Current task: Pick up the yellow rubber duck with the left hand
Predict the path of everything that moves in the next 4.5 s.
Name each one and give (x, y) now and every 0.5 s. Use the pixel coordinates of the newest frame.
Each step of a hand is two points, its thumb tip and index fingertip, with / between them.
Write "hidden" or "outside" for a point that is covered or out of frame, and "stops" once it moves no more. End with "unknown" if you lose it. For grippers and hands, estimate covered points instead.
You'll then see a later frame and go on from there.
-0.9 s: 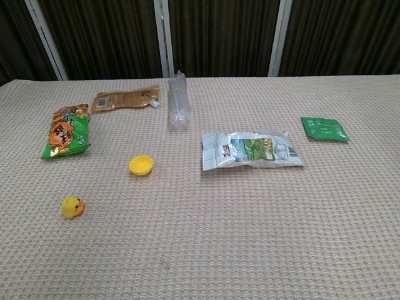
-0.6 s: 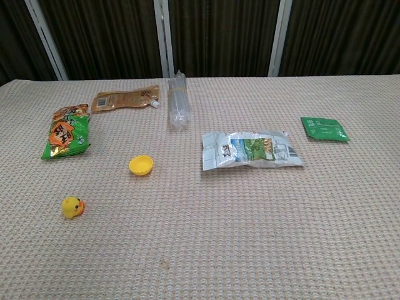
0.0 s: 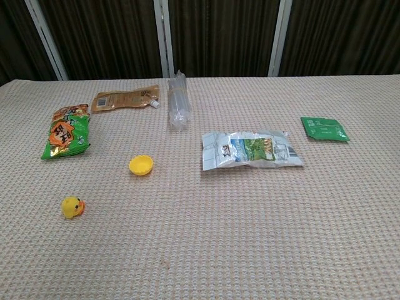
yellow rubber duck: (72, 207) (72, 207) (72, 207) (72, 207) (72, 208) (78, 193) (108, 165) (132, 158) (138, 160) (139, 163)
left robot hand: outside (0, 199)/(12, 161) (40, 214)/(54, 182) (59, 212)/(68, 189) (70, 219)/(77, 199) (78, 202)/(82, 184) (109, 174)/(111, 157) (132, 165)/(134, 149) (136, 168)/(140, 151) (131, 160)/(141, 135)

